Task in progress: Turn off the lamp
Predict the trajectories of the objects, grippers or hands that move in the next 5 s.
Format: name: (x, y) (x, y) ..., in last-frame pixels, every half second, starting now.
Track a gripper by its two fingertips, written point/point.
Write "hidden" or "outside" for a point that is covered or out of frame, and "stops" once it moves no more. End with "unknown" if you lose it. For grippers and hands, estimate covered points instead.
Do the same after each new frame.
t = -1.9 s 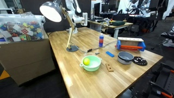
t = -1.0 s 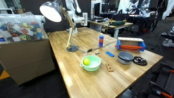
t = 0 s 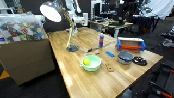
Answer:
gripper: (128, 21)/(121, 23) (128, 21)/(121, 24) (114, 25)/(106, 28) (104, 28)/(95, 30) (103, 28)/(95, 30) (100, 27)/(92, 29) (96, 30)/(88, 33) (95, 31)/(87, 33) (95, 31)/(87, 33) (93, 34)/(87, 36) (90, 39)/(87, 40)

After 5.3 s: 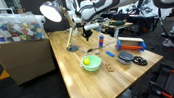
gripper: (88, 40)/(88, 40) (88, 43)/(88, 43) (89, 46)/(89, 46) (89, 46)/(89, 46) (89, 45)/(89, 45) (89, 45)/(89, 45) (89, 46)/(89, 46) (90, 47)/(90, 47) (90, 49)/(90, 49) stops

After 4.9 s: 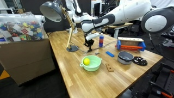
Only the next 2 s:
gripper: (90, 49)/(90, 49) (88, 45)/(88, 45) (85, 38)/(85, 38) (86, 33)/(86, 33) (87, 32)/(86, 32)

